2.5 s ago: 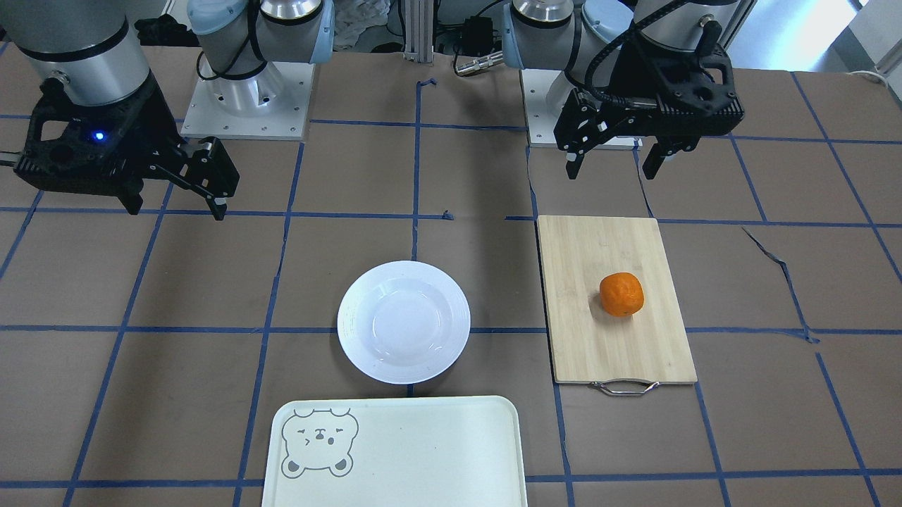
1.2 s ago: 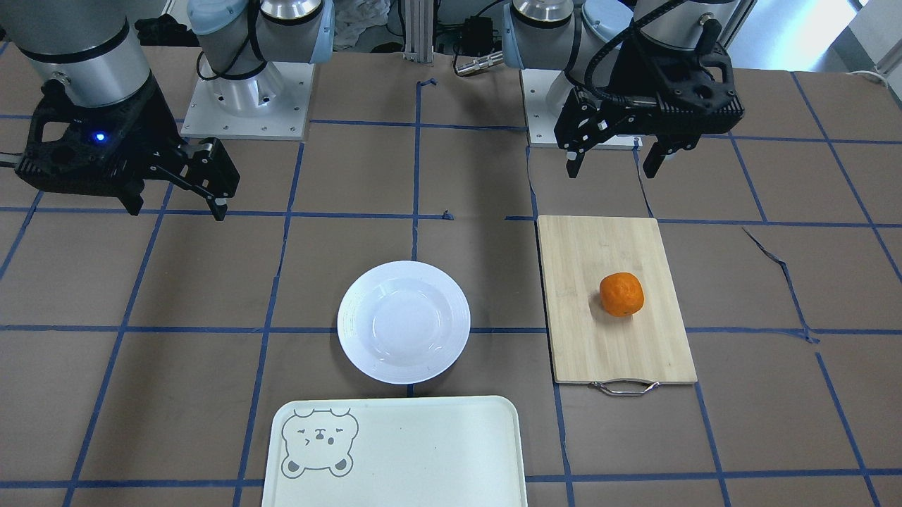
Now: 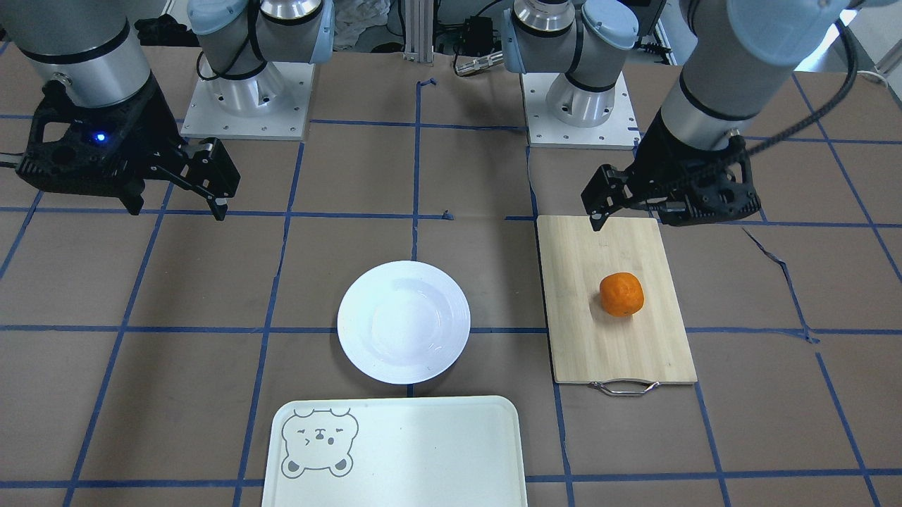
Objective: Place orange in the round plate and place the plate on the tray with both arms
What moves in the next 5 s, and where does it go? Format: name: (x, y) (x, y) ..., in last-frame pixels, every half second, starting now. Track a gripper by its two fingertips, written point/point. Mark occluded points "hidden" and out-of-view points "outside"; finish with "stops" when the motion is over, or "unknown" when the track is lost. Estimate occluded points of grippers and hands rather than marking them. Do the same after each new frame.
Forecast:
orange: (622, 294) (621, 295) (620, 295) (617, 297) (602, 305) (576, 312) (473, 304) (438, 311) (404, 317) (382, 321) (382, 321)
robot's left gripper: (660, 216)/(598, 224) (657, 247)/(606, 267) (655, 277)/(603, 286) (650, 289)/(600, 295) (645, 296)/(605, 300) (596, 309)/(556, 310) (477, 299)/(438, 305) (431, 305)/(394, 311) (445, 303)/(393, 311) (536, 263)/(476, 269) (594, 193)/(528, 192)
robot's right gripper: (219, 214)/(141, 209) (219, 215)/(142, 210) (219, 215)/(142, 210) (219, 215)/(142, 210) (219, 215)/(141, 210) (219, 215)/(141, 210) (209, 210)/(128, 204) (195, 198)/(111, 191) (210, 201)/(131, 194) (268, 274)/(201, 273) (305, 350)/(251, 346)

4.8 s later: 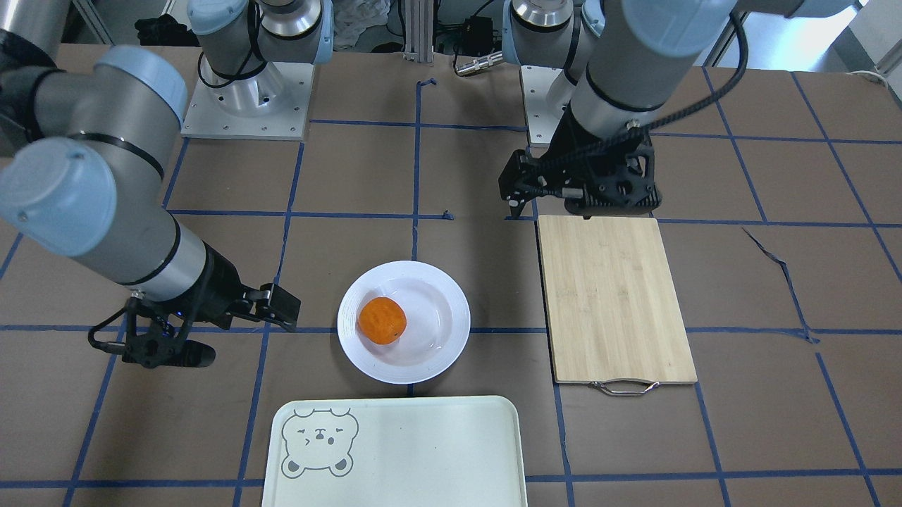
orange: (382, 321) (382, 321) (384, 319) (393, 312) (400, 306) (407, 299) (413, 294) (412, 294) (418, 307) (432, 331) (427, 392)
white round plate: (403, 321) (403, 321) (403, 321) (404, 321) (409, 320) (413, 319) (417, 318) (415, 319) (412, 325) (408, 337) (397, 392)
robot's left gripper: (579, 215)/(515, 217) (604, 196)/(536, 194) (631, 195)/(559, 193) (637, 189)/(565, 189) (637, 187)/(566, 187) stops
robot's right gripper: (290, 322)/(230, 320) (331, 354)/(283, 350) (359, 343)/(317, 340) (380, 335)/(339, 334) (384, 333)/(356, 331) (386, 329)/(357, 327) (390, 323)/(349, 321) (383, 322)/(368, 322) (378, 323)/(374, 323) (372, 330)/(369, 330) (348, 382)/(345, 382)

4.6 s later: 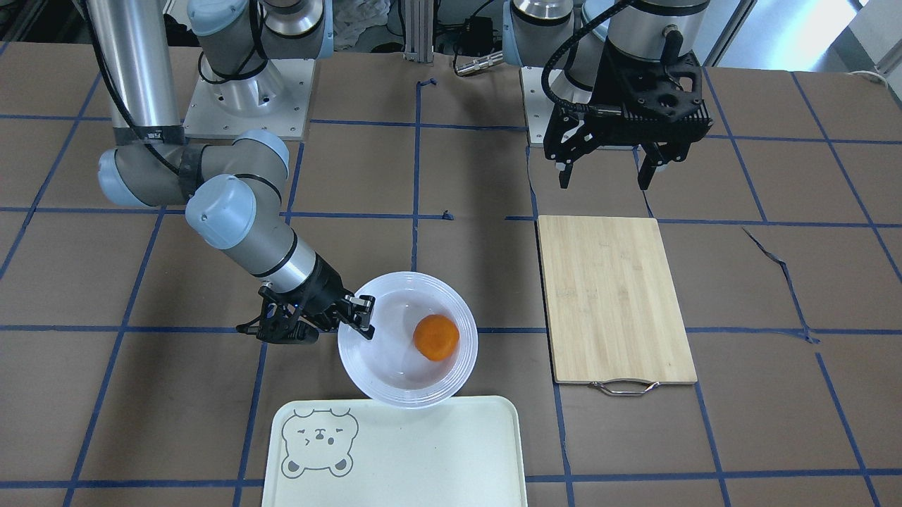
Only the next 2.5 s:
orange: (435, 337) (425, 409) (417, 466) (416, 481) (416, 493) (416, 493)
white round plate: (407, 339) (393, 408) (384, 461) (386, 475) (388, 484) (388, 484)
robot's right gripper: (368, 336)/(366, 336) (344, 404)/(341, 403) (342, 475)/(339, 475) (343, 487)/(339, 486) (316, 499)/(284, 493) (213, 431)/(157, 425)

